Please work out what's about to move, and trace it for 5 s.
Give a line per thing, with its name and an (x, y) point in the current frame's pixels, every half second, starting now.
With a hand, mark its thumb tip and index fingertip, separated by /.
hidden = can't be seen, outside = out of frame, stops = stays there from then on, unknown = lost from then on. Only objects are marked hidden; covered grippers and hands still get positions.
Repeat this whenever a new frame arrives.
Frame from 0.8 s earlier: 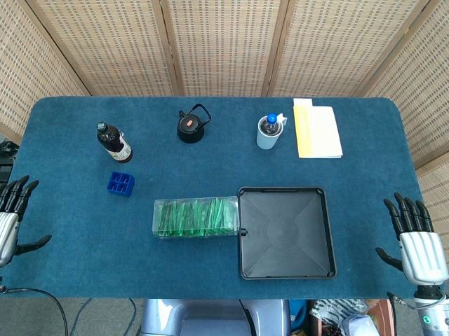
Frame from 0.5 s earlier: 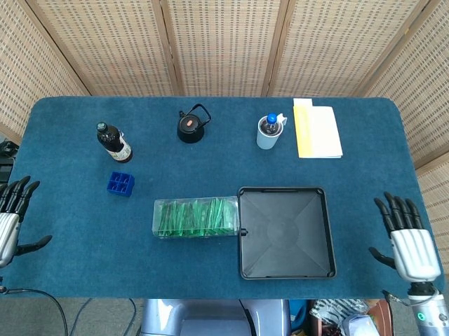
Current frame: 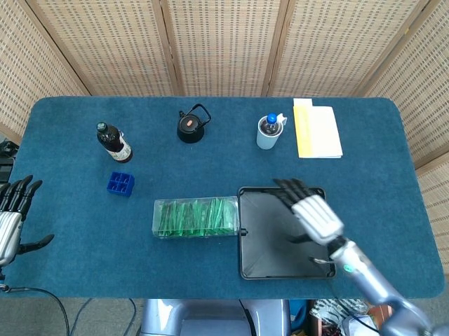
clear plastic tea box with hinged lid: (196, 217) (196, 217) (196, 217) (196, 212) (195, 208) (195, 203) stops
right robot hand: (288, 240)/(267, 191) (221, 245)/(196, 207) (206, 234)/(187, 199) (206, 220)/(194, 200) (203, 194)/(194, 178) (200, 178)/(192, 161) (198, 193)/(187, 177) (200, 222)/(188, 211) (204, 225)/(195, 217) (206, 221)/(198, 215) (206, 219)/(198, 213)

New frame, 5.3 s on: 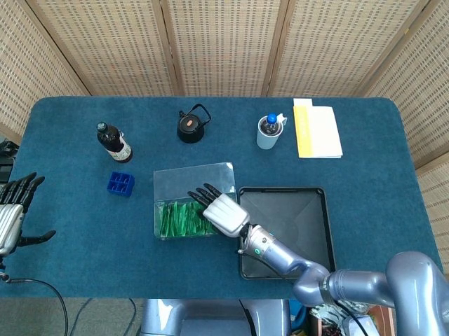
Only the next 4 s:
green tea packet: hidden hidden hidden hidden (209, 207) (232, 195) (283, 214) (288, 241) (287, 243)
right robot hand: (205, 219)/(197, 213) (204, 219)/(198, 213) (202, 219)/(198, 214) (200, 217)/(197, 213) (209, 210)/(205, 205) (234, 196)/(227, 188) (287, 220)/(280, 209) (304, 239)/(284, 204) (343, 242)/(340, 192)

